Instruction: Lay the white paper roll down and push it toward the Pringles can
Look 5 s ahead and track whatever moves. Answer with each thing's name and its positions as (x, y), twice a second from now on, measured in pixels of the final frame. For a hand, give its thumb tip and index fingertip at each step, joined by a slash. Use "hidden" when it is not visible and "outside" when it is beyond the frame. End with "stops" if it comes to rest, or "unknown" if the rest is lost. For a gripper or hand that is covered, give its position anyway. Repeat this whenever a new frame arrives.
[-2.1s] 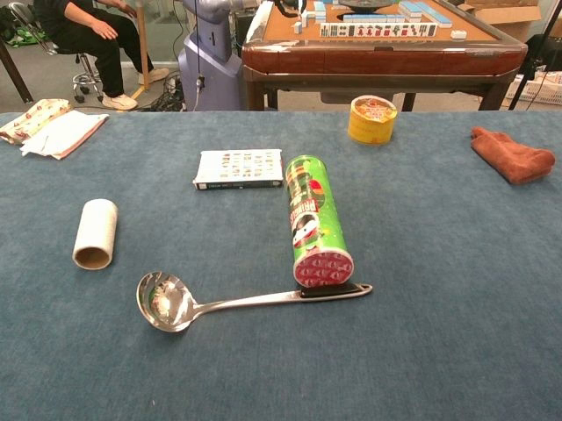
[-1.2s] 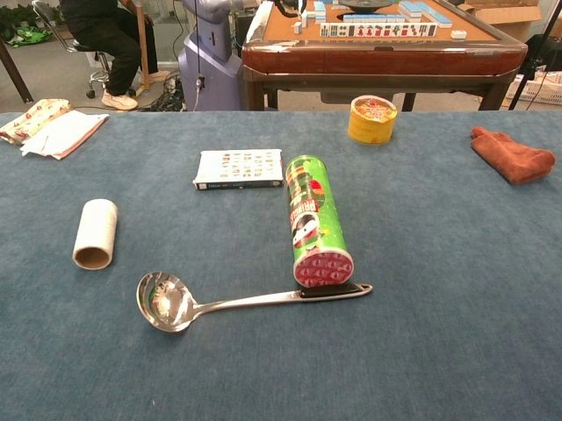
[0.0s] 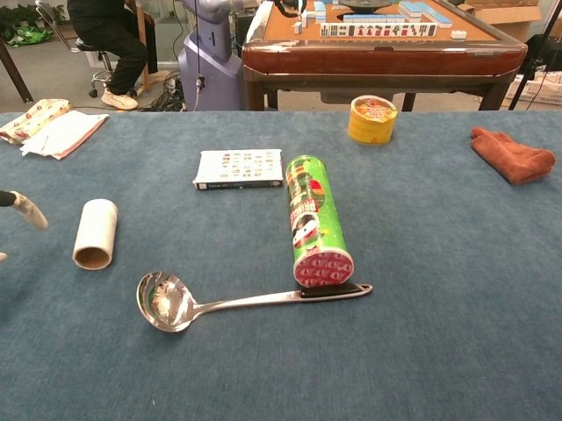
white paper roll: (95, 234) (95, 234) (95, 234) (105, 232) (123, 230) (126, 228) (126, 228) (129, 228) (145, 226) (156, 223) (152, 225)
white five-fingered robot hand: (5, 256)/(45, 226) (11, 261)/(49, 232) (31, 259)/(67, 232) (52, 258)/(88, 232) (76, 252)/(111, 225) (68, 249)/(105, 223) (55, 256)/(91, 230) (75, 263)/(109, 236) (95, 259)/(127, 232) (106, 252)/(139, 225) (83, 250)/(118, 223)

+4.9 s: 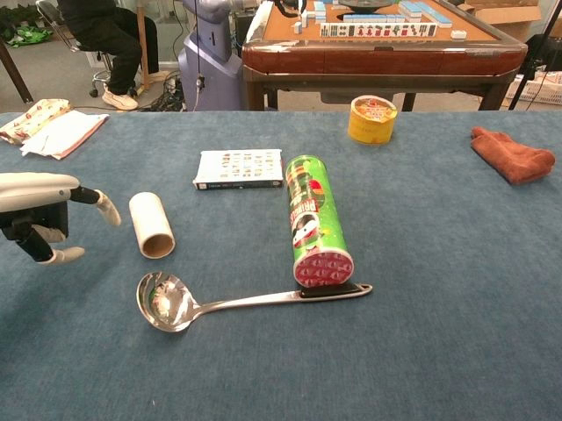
white paper roll: (152, 225) (152, 225) (155, 224) (169, 219) (169, 219) (177, 217) (191, 212) (190, 213) (201, 210) (206, 208) (207, 207)
white five-fingered robot hand: (83, 251)/(118, 224) (84, 246)/(117, 220) (106, 243)/(135, 218) (126, 231)/(158, 203) (111, 238)/(140, 215) (124, 238)/(154, 214) (147, 229)/(177, 196) (128, 239)/(157, 211) (169, 237)/(197, 209) (159, 233)/(190, 201) (155, 239)/(186, 206)

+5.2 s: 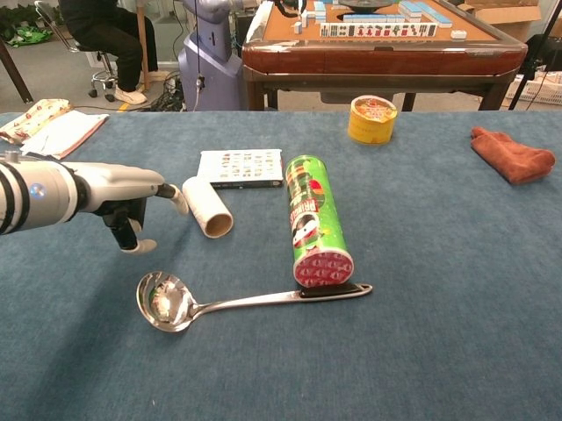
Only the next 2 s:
white paper roll: (207, 207) (214, 205) (219, 203) stops
white five-fingered robot hand: (155, 244)/(185, 212) (170, 238)/(200, 205) (135, 219)/(171, 180) (77, 203)/(119, 159) outside

